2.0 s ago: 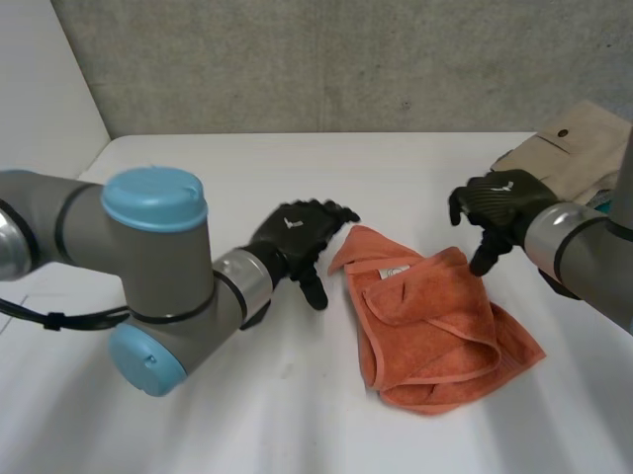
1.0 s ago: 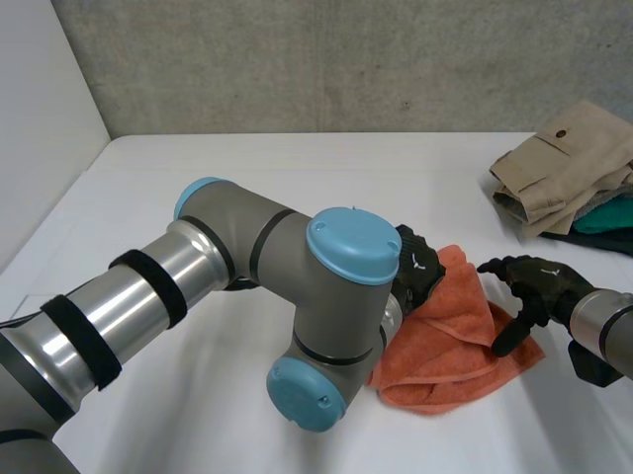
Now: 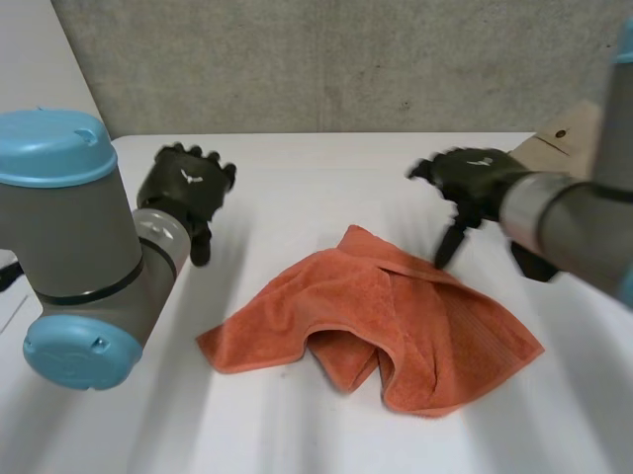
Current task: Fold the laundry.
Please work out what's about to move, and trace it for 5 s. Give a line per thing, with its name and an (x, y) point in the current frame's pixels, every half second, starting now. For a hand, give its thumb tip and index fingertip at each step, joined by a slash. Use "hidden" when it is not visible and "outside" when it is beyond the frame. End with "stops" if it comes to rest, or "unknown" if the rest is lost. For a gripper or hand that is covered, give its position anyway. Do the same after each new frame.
orange towel: (378, 322) (368, 318) (353, 313) (338, 153) (315, 139) (309, 219) (313, 251) (313, 251) (316, 251) (323, 252) (341, 260)
left robot hand: (200, 262)/(231, 170) (235, 322)/(266, 257) (228, 310)/(249, 265) (155, 99)/(170, 76) (141, 109)/(153, 92) (149, 239)/(163, 197) (106, 315)/(126, 276) (119, 332)/(150, 277) (144, 290)/(169, 251) (158, 311)/(185, 257) (168, 304)/(193, 256)
right robot hand: (439, 265)/(409, 176) (482, 355)/(435, 282) (488, 360)/(457, 301) (541, 118)/(523, 90) (520, 115)/(505, 94) (499, 256)/(478, 211) (517, 325)/(485, 268) (504, 297)/(481, 261) (515, 299)/(497, 277) (506, 316)/(483, 290) (512, 321)/(490, 298)

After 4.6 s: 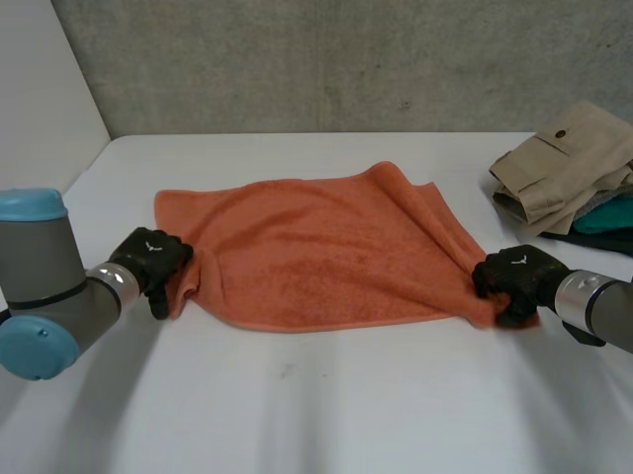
orange towel: (324, 252) (345, 263) (365, 274) (386, 284) (374, 285) (356, 275) (327, 163) (323, 74) (326, 222) (325, 251) (323, 245)
left robot hand: (161, 315)/(188, 259) (170, 302)/(195, 255) (179, 289)/(201, 251) (188, 276)/(208, 247) (160, 249)/(179, 215) (151, 257)/(172, 226) (139, 278)/(162, 249) outside (116, 298)/(139, 267) (115, 284)/(134, 255) (112, 279)/(130, 251)
right robot hand: (504, 320)/(481, 292) (514, 321)/(493, 299) (524, 322)/(505, 305) (534, 323)/(517, 312) (519, 368)/(489, 324) (497, 357)/(471, 317) (504, 301)/(485, 276) outside (506, 310)/(483, 273) (517, 299)/(499, 260) (517, 290)/(504, 265)

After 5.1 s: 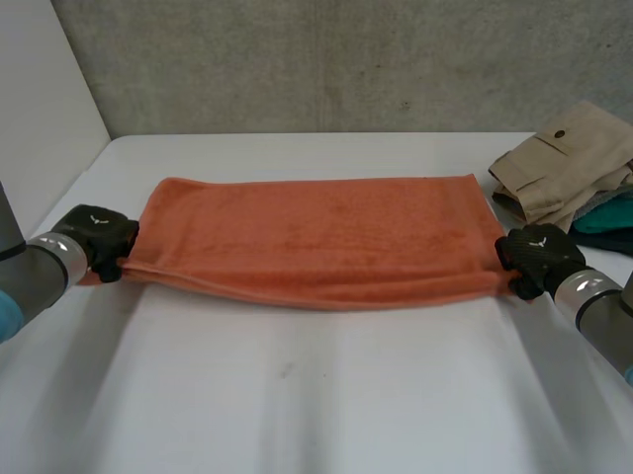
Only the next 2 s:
orange towel: (322, 244) (324, 276) (326, 297) (332, 287) (333, 287)
left robot hand: (112, 277)/(130, 250) (107, 282)/(136, 249) (115, 276)/(152, 233) (162, 243)/(197, 183) (186, 232)/(220, 175)
right robot hand: (517, 288)/(505, 266) (544, 297)/(526, 275) (561, 301)/(536, 270) (535, 282)/(504, 220) (506, 259)/(481, 193)

